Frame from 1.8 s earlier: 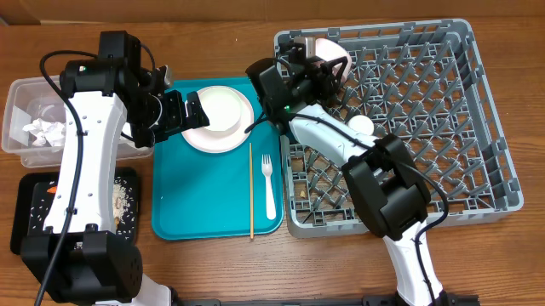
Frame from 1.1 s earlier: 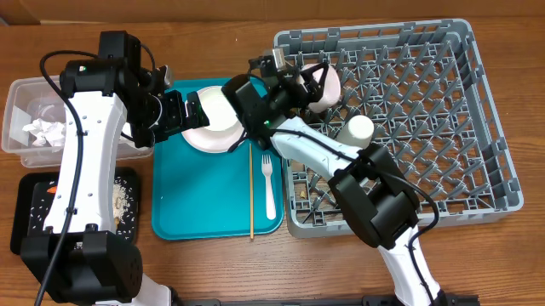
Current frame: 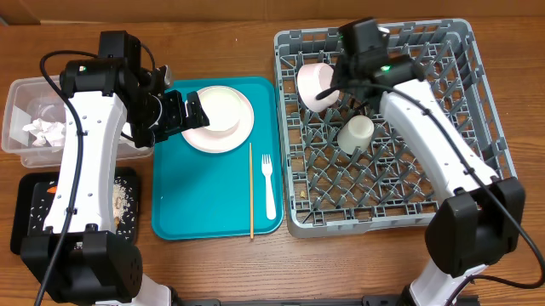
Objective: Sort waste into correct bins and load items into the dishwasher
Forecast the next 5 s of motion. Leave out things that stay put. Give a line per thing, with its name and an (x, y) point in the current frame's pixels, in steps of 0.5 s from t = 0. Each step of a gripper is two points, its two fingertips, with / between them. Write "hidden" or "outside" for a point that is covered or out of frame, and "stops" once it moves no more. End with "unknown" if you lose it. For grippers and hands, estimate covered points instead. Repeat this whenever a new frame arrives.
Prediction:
robot's left gripper: (168, 137)/(207, 122) (168, 137)/(207, 122) (168, 137)/(207, 122) (168, 137)/(207, 122) (168, 137)/(207, 122) (168, 137)/(207, 121) (168, 118)/(206, 104) (177, 104)/(211, 93) (188, 120)/(212, 114) (190, 120)/(208, 115) (197, 117)/(197, 117)
robot's right gripper: (342, 74)/(360, 79) (324, 89)/(338, 93) (311, 99)/(329, 103) (316, 85)/(324, 86) (315, 83)/(322, 84) (322, 80)/(342, 81) (341, 117)/(375, 118) (342, 124)/(379, 125) (342, 126)/(379, 127) (343, 127)/(380, 128) (338, 127)/(384, 128)

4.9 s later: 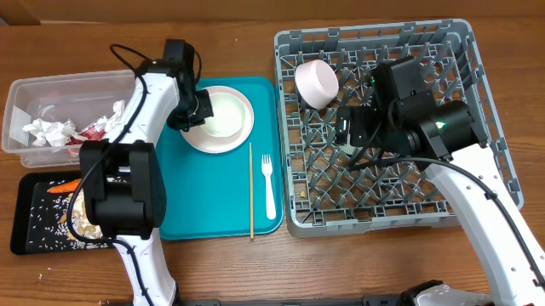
pale green-white bowl: (222, 115) (247, 117) (271, 118) (286, 121) (293, 125) (295, 123) (328, 124) (381, 146) (380, 132) (383, 139) (379, 153)
robot's left gripper: (199, 121)/(199, 121) (193, 103)/(193, 103) (245, 122)/(245, 122) (264, 118)/(264, 118) (268, 124)/(268, 124) (260, 122)/(275, 123) (228, 97)/(255, 92) (168, 75)/(208, 64) (148, 76)/(193, 67) stops
robot's right gripper: (338, 127)/(384, 128) (333, 128)/(374, 129) (313, 132)/(345, 133) (309, 125)/(331, 126) (320, 122)/(321, 122) (320, 121)/(320, 121) (358, 123)/(359, 123) (430, 152)/(430, 152) (403, 137)/(403, 137) (408, 148)/(408, 148) (400, 158)/(401, 158)

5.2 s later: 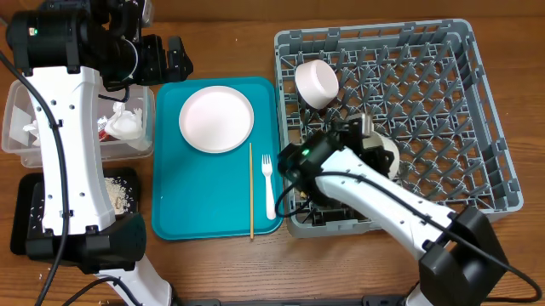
pale green-white bowl: (376, 156) (359, 163) (361, 165) (362, 167) (363, 170) (359, 174) (351, 178) (344, 181) (337, 184) (330, 187) (330, 187)
robot's right gripper: (392, 157)/(392, 157) (371, 152)/(371, 152) (370, 150)/(370, 150) (371, 153)/(371, 152) (371, 152)/(371, 152) (362, 159)/(362, 159) (352, 178)/(367, 152) (341, 174)/(361, 146) (295, 170)/(333, 146) (344, 130)/(393, 133) (403, 114)/(452, 132)

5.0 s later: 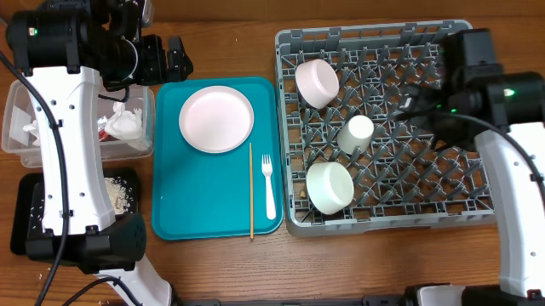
pink plate: (216, 119) (216, 119) (216, 119) (216, 119) (216, 119) (217, 118) (219, 118) (221, 117) (226, 93) (259, 73) (330, 80)
robot's left gripper: (146, 76)/(192, 68) (146, 76)/(191, 68) (146, 75)/(191, 66) (141, 74)/(187, 64) (167, 93)/(196, 86) (177, 116)/(200, 111) (180, 124)/(200, 121) (187, 125)/(192, 124) (186, 114)/(186, 114) (218, 60)/(218, 60) (283, 75)/(283, 75)
robot's right gripper: (403, 114)/(452, 132) (411, 121)/(459, 140) (411, 121)/(459, 140) (411, 121)/(458, 140) (411, 120)/(458, 139) (411, 120)/(458, 139) (411, 120)/(458, 139) (411, 119)/(458, 138) (411, 119)/(458, 138) (366, 108)/(405, 115) (360, 104)/(395, 110)

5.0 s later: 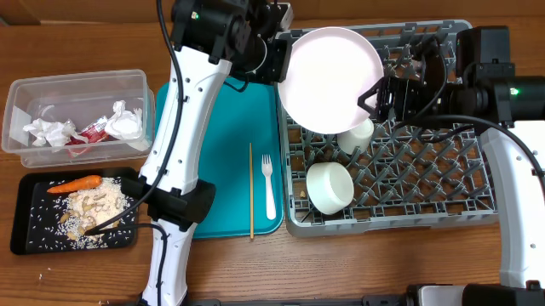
pink plate: (330, 80) (331, 79) (356, 73) (412, 57) (436, 53) (413, 68) (402, 78) (398, 83) stops
robot's left gripper: (283, 75)/(283, 75) (285, 75)/(285, 75) (278, 75)/(293, 76) (233, 64)/(275, 60) (217, 61)/(260, 56) (217, 61)/(260, 56) (217, 61)/(260, 56) (217, 61)/(260, 56) (217, 61)/(260, 56) (217, 58)/(259, 54) (115, 56)/(161, 42)
robot's right gripper: (360, 104)/(395, 110) (370, 90)/(386, 91) (376, 79)/(376, 79) (450, 71)/(451, 71) (467, 72)/(467, 72) (434, 76)/(434, 76) (424, 80)/(425, 80) (402, 83)/(432, 86) (381, 71)/(415, 75) (307, 113)/(338, 111) (251, 160)/(281, 154)

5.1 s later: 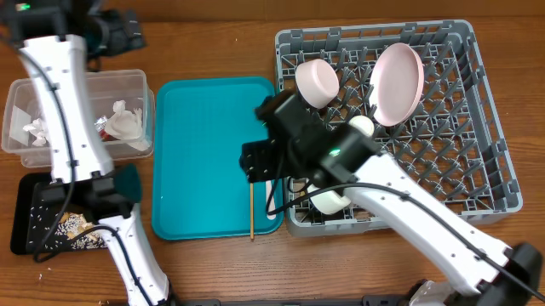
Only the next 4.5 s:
wooden chopstick: (251, 191) (251, 191) (251, 191) (251, 191) (251, 191) (250, 191) (248, 186) (248, 174) (349, 157) (406, 156)
robot's left gripper: (92, 57)/(137, 40) (61, 66)/(104, 43) stops
robot's right gripper: (242, 165)/(272, 158) (238, 173)/(262, 169) (230, 184)/(253, 180) (238, 187)/(260, 184) (242, 188)/(259, 186) (244, 190)/(257, 189) (250, 190)/(251, 190) (246, 179)/(247, 179) (358, 153)/(359, 153) (407, 154)/(408, 154)

